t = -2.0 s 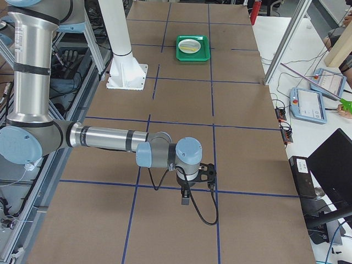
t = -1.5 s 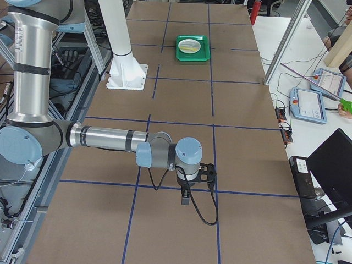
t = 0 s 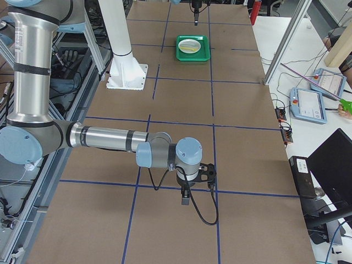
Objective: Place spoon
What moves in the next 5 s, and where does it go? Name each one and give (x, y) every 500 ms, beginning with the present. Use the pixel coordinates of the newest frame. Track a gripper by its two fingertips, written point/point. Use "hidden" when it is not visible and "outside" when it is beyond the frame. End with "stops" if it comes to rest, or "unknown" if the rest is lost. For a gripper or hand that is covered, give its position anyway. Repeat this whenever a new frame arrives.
robot's left gripper: (194, 24)/(194, 28) (192, 37)/(192, 42) (189, 44)/(189, 49) (189, 47)/(189, 51) (188, 48)/(188, 52) (188, 49)/(188, 53) (188, 50)/(188, 53) (188, 51)/(188, 52) (190, 47)/(190, 47) (193, 38)/(192, 39) (194, 44)/(194, 45)

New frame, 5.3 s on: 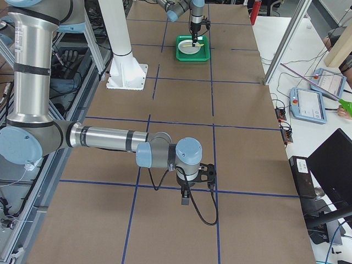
yellow plastic spoon: (194, 45) (192, 51) (191, 56) stops
robot's left gripper: (192, 48)/(192, 49) (190, 56)/(190, 57) (190, 58)/(190, 59) (190, 56)/(190, 60) (191, 51)/(192, 58) (198, 37)/(198, 42) (207, 17)/(206, 23) (207, 8)/(204, 13) (202, 1)/(200, 6) outside/(198, 2) outside/(196, 2)

